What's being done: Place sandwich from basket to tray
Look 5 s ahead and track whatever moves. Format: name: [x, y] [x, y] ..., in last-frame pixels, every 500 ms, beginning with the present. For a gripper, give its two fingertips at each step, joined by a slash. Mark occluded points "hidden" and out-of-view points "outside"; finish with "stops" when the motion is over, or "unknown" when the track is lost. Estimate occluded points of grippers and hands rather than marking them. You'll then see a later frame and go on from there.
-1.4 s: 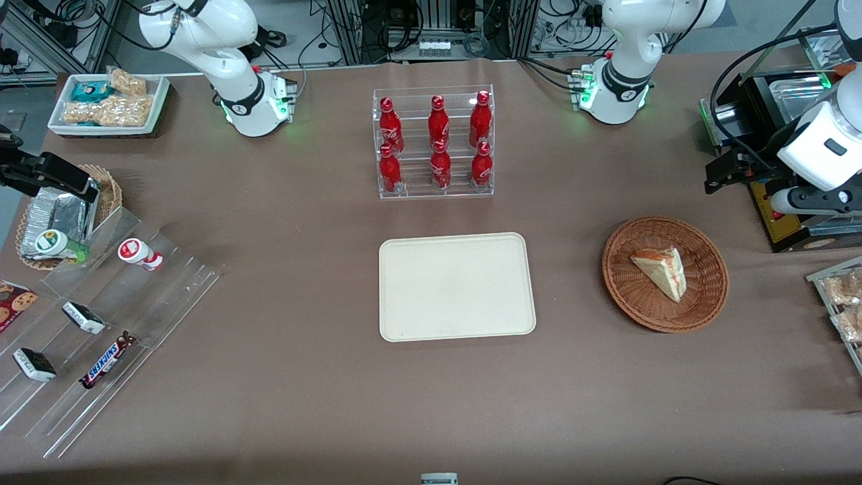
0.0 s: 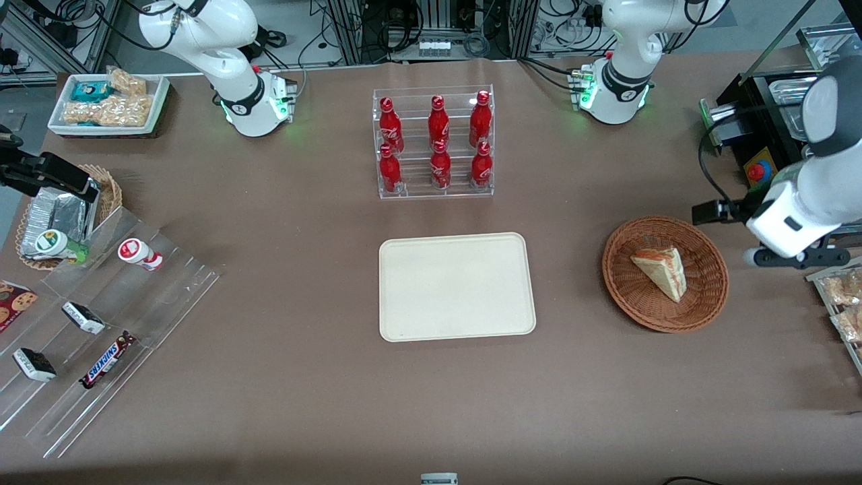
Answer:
triangular sandwich: [661, 271] [661, 271] [661, 271] [658, 271] [641, 274] [624, 277] [593, 280] [513, 287] [463, 292] [456, 293] [448, 295]
right gripper: [746, 256]/[770, 256] [720, 258]/[738, 262] [693, 261]/[706, 268] [668, 263]/[677, 274] [648, 267]/[658, 277] [628, 270]/[639, 279] [593, 275]/[606, 284] [507, 289]/[525, 292] [453, 294]/[474, 294] [445, 287]/[468, 287] [437, 279]/[461, 279]

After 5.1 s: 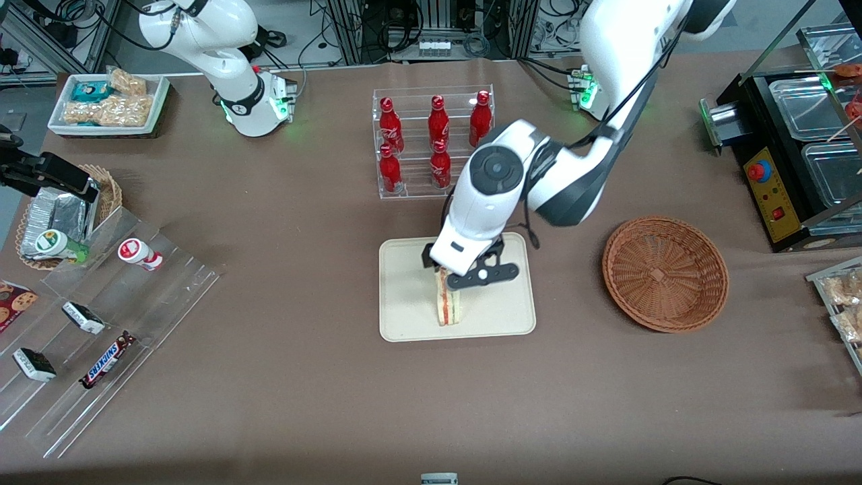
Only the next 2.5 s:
right gripper: [436, 278]/[461, 278] [538, 283]/[563, 284] [632, 270]/[656, 271] [690, 245]/[714, 246] [718, 229]/[743, 231] [747, 214]/[771, 215]

